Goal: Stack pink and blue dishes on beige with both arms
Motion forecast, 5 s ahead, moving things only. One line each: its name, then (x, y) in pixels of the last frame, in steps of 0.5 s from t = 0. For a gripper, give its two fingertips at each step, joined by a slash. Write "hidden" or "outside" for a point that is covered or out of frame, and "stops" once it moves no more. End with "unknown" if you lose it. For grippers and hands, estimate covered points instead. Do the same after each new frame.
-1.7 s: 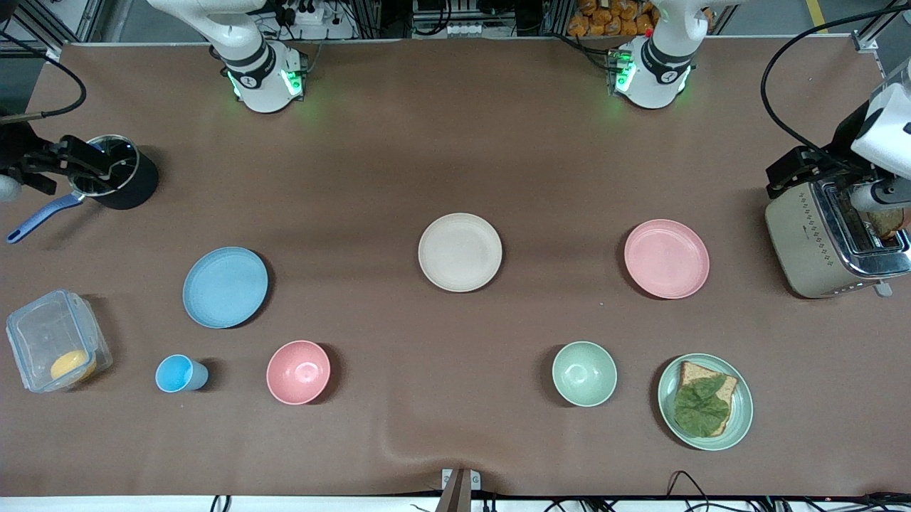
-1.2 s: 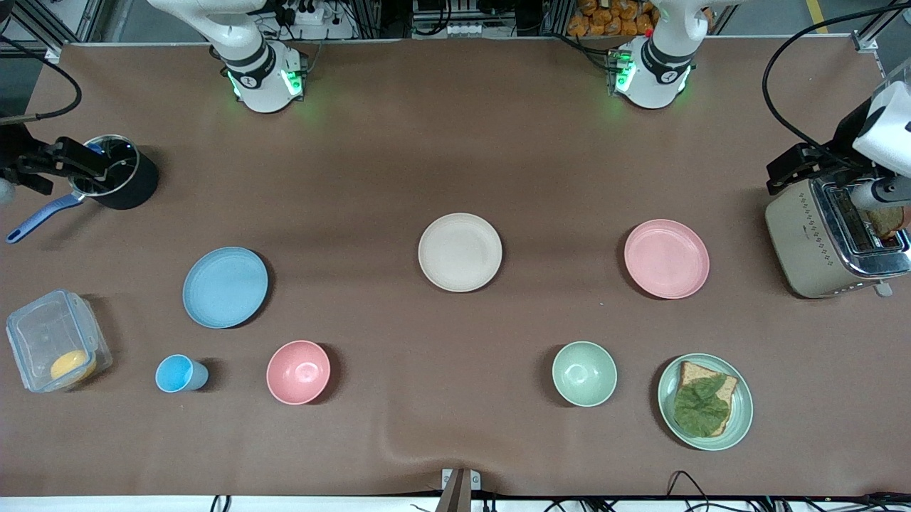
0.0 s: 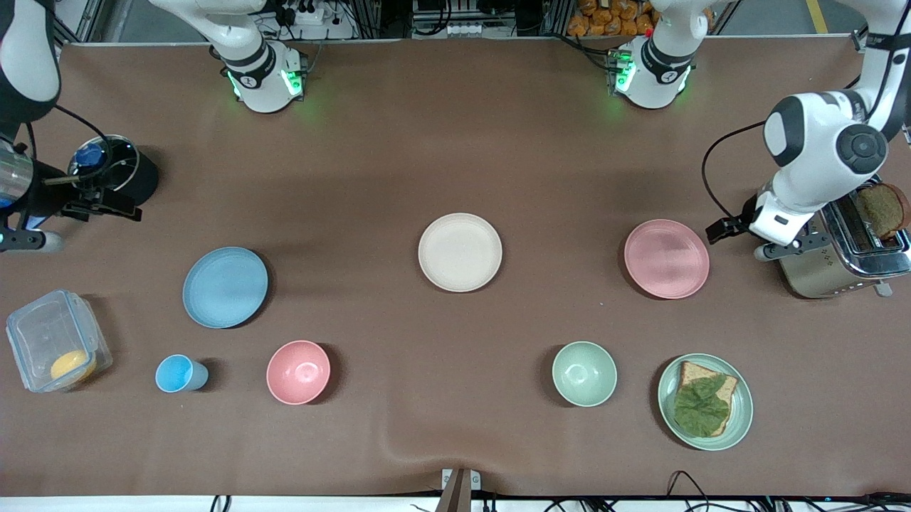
pink plate: (666, 259) (666, 259) (667, 258) (669, 260) (649, 263) (571, 246) (492, 229) (474, 237) (463, 251) stops
blue plate: (225, 287) (225, 287) (225, 287) (225, 287) (225, 287) (225, 287) (225, 287) (225, 289) (225, 293) (214, 283) (223, 263)
robot's left gripper: (713, 241)/(750, 232) (704, 252)/(738, 245) (701, 254)/(728, 249) (701, 257)/(713, 255) (700, 261)/(703, 261) (620, 243)/(622, 242) (533, 220)/(534, 220) (504, 227)/(506, 227) (499, 239)/(501, 238) (505, 262)/(531, 253) (671, 250)/(719, 234)
robot's right gripper: (90, 216)/(138, 216) (110, 230)/(155, 231) (124, 248)/(163, 252) (132, 263)/(170, 268) (140, 272)/(176, 276) (156, 274)/(190, 279) (177, 277)/(208, 283) (188, 282)/(206, 285) (198, 283)/(198, 283) (181, 273)/(181, 273) (189, 253)/(189, 253)

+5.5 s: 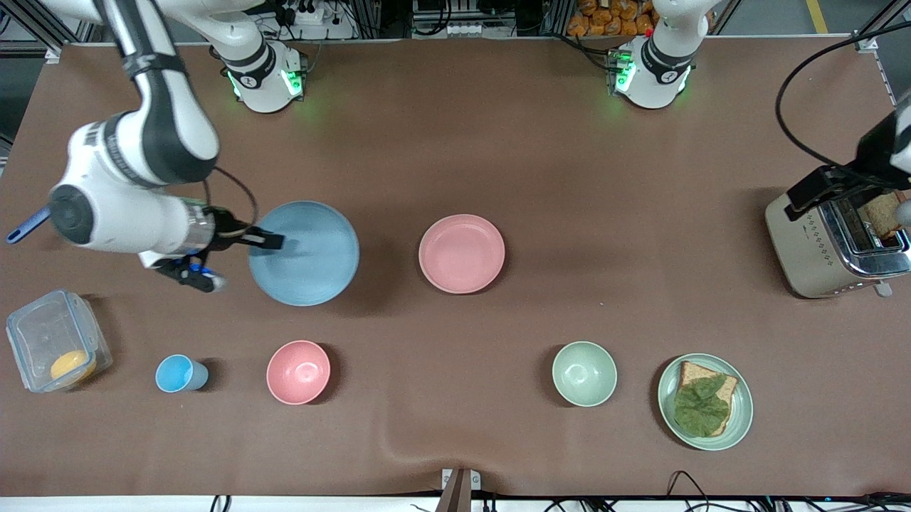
blue plate: (303, 253) (400, 245) (453, 255) (460, 254) stops
robot's left gripper: (791, 215)/(850, 203) (808, 186)/(868, 174) (811, 181)/(871, 169) (795, 183)/(854, 173) (793, 184)/(852, 174) (791, 186)/(850, 176) stops
robot's right gripper: (271, 234)/(271, 234) (369, 219)/(369, 219) (431, 228)/(431, 228) (432, 229)/(432, 229) (440, 222)/(440, 222) (429, 223)/(436, 229) (339, 214)/(372, 235) (223, 231)/(263, 244) (152, 225)/(194, 232) (109, 217)/(153, 221) (100, 201)/(148, 202)

